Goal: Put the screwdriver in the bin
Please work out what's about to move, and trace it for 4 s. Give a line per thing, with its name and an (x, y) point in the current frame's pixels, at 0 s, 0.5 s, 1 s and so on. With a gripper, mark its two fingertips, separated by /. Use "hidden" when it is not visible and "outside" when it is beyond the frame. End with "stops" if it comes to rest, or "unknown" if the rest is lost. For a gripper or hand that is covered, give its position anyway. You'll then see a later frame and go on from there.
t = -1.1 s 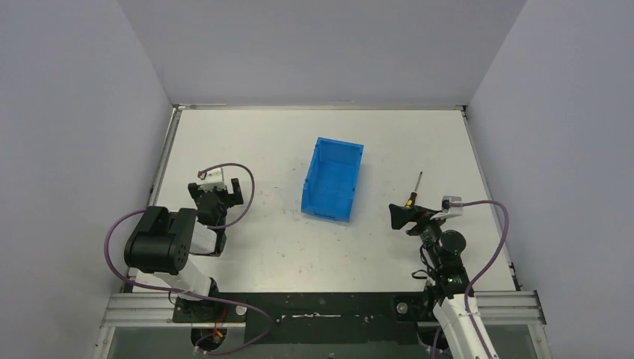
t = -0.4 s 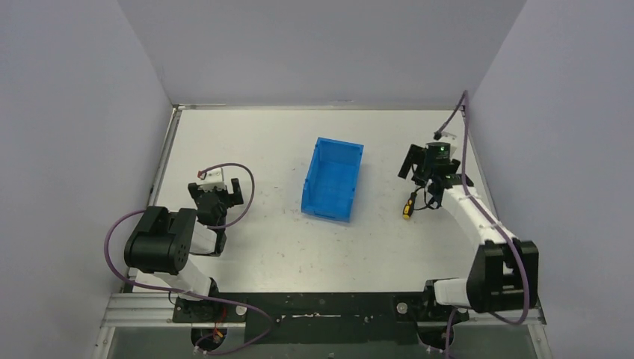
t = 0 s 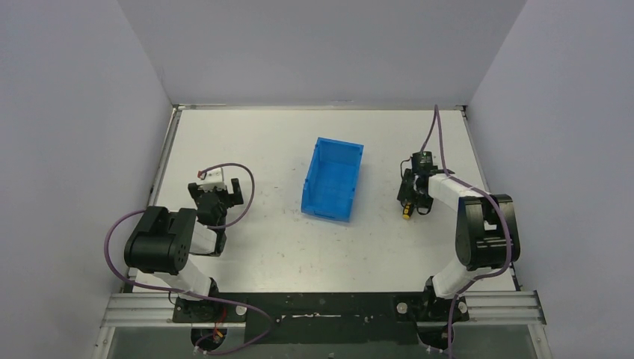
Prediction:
black and yellow screwdriver: (413, 196) (405, 182) (363, 158) (329, 178) (329, 186) (332, 186) stops
right gripper: (400, 198)/(426, 203) (398, 189)/(408, 191) (359, 170)/(368, 170) (326, 187)/(336, 186) (323, 192)/(337, 191) (319, 186)/(348, 183) (335, 166)/(379, 165) (400, 192)/(446, 199) (402, 211)/(447, 218)

